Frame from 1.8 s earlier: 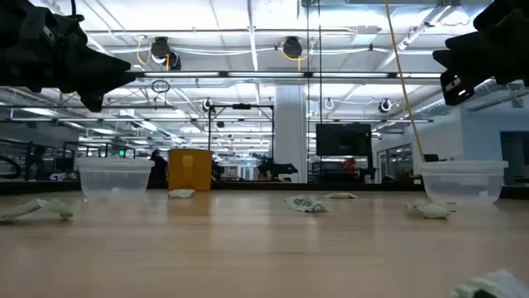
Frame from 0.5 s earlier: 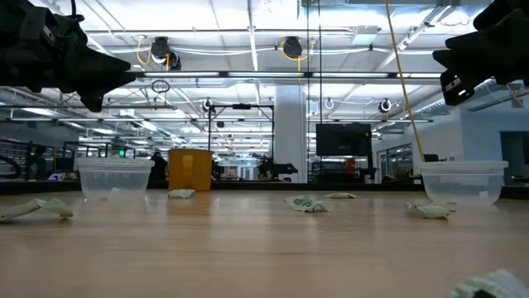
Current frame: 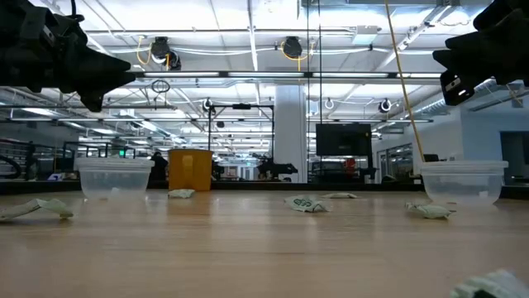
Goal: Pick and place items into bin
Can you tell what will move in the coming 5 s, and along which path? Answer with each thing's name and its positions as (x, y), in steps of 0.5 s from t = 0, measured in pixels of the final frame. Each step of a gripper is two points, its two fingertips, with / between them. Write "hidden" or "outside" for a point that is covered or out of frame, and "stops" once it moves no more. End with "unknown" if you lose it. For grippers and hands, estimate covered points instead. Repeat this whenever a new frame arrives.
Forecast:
robot's left gripper: (135, 75)/(130, 66) (135, 75)/(130, 66) (135, 75)/(130, 66) (135, 75)/(130, 66) (135, 74)/(130, 65) (136, 75)/(131, 66) (137, 76)/(132, 67) (138, 85)/(139, 76) (138, 71)/(138, 61) (138, 82)/(138, 72) (138, 84)/(138, 74)
robot's right gripper: (448, 56)/(439, 65) (448, 56)/(439, 65) (448, 56)/(439, 65) (448, 55)/(439, 63) (448, 55)/(439, 63) (446, 32)/(436, 42) (434, 40)/(427, 47) (416, 47)/(414, 51) (367, 68)/(365, 69) (337, 142)/(336, 141) (342, 176)/(340, 175)

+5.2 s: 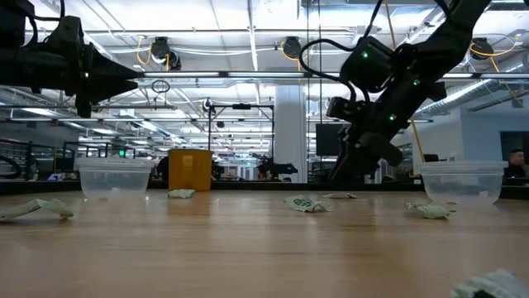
flat crumpled paper wrapper: (339, 196) (339, 196) (338, 196) (333, 196) (326, 196) (341, 163) (397, 126) (451, 156) (459, 180) (456, 186) (456, 193)
robot's right gripper: (340, 176)/(339, 174) (345, 180)/(344, 179) (344, 182)/(343, 180) (338, 199)/(337, 197) (333, 196)/(333, 196) (330, 147)/(330, 147) (400, 114)/(400, 114) (451, 144)/(451, 144) (449, 154)/(449, 154) (436, 150)/(435, 152) (387, 90)/(385, 95)

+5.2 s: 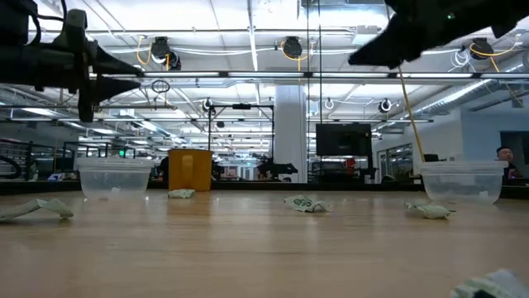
small crumpled paper wrapper: (181, 194) (181, 194) (181, 194) (180, 194) (179, 193) (179, 161) (139, 146) (110, 175) (110, 189) stops
robot's left gripper: (142, 82)/(142, 70) (176, 73)/(180, 65) (201, 143)/(201, 144) (188, 182)/(189, 183) (185, 195)/(185, 196) (201, 153)/(201, 153) (133, 133)/(133, 133) (118, 175)/(118, 175) (113, 187)/(114, 188) (116, 186)/(117, 186) (127, 161)/(129, 159)
robot's right gripper: (356, 58)/(356, 61) (337, 66)/(338, 67) (336, 70)/(337, 72) (336, 71)/(337, 73) (336, 72)/(338, 73) (336, 72)/(337, 73) (338, 77)/(339, 78) (340, 81)/(341, 83) stops

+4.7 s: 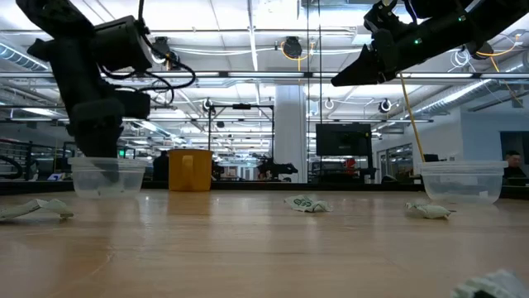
crumpled wrapper with green print: (307, 204) (307, 204) (307, 204) (308, 204) (311, 204) (314, 204) (337, 176) (365, 141) (391, 139) (415, 157) (439, 176)
robot's left gripper: (118, 181)/(119, 180) (138, 141)/(140, 137) (184, 75)/(183, 68) (186, 79)/(186, 73) stops
robot's right gripper: (340, 81)/(341, 83) (340, 81)/(341, 83) (346, 81)/(341, 84) (318, 101)/(310, 105) (300, 158)/(293, 159) (321, 185)/(314, 186) (319, 186)/(318, 187) (334, 126)/(334, 126) (429, 125)/(429, 125) (457, 157)/(457, 157) (453, 157)/(454, 157)

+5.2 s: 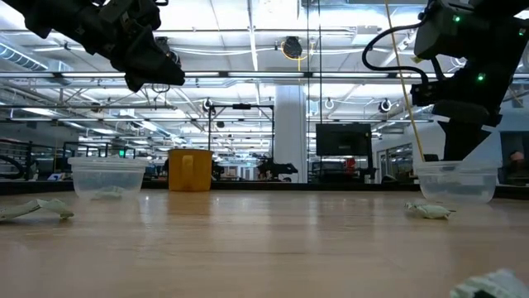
crumpled wrapper with green print: (449, 183) (451, 185) (454, 192) stops
long crumpled paper wrapper: (36, 209) (36, 209) (36, 209) (36, 209) (36, 209) (36, 209) (31, 210) (28, 208) (24, 208) (48, 181) (80, 146)
robot's left gripper: (186, 80)/(186, 75) (186, 80)/(186, 75) (186, 80)/(186, 75) (186, 80)/(186, 75) (170, 101)/(165, 92) (111, 142)/(102, 131) (57, 215)/(39, 214) (79, 182)/(66, 182) (70, 191)/(60, 194) (54, 222)/(44, 225) (91, 193)/(91, 193)
robot's right gripper: (453, 157)/(454, 157) (454, 157)/(455, 157) (452, 148)/(453, 149) (396, 96)/(397, 98) (343, 37)/(343, 39) (335, 46)/(335, 46) stops

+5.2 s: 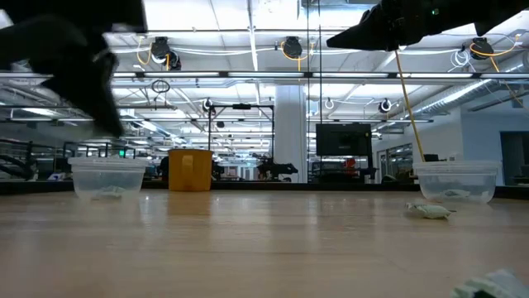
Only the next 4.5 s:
small crumpled paper wrapper: (109, 192) (109, 192) (109, 192) (110, 192) (115, 192) (121, 193) (128, 193) stops
long crumpled paper wrapper: (93, 132) (119, 120) (111, 174) (112, 183) (118, 184) (124, 185) (130, 186) stops
clear plastic container: (108, 178) (108, 178) (108, 178) (109, 178) (115, 178) (121, 178) (128, 178) stops
robot's left gripper: (124, 136)/(124, 136) (132, 121)/(132, 121) (123, 174)/(123, 175) (118, 183)/(118, 184) (121, 182)/(122, 185) (148, 155)/(149, 158) (123, 105)/(122, 96) outside outside outside

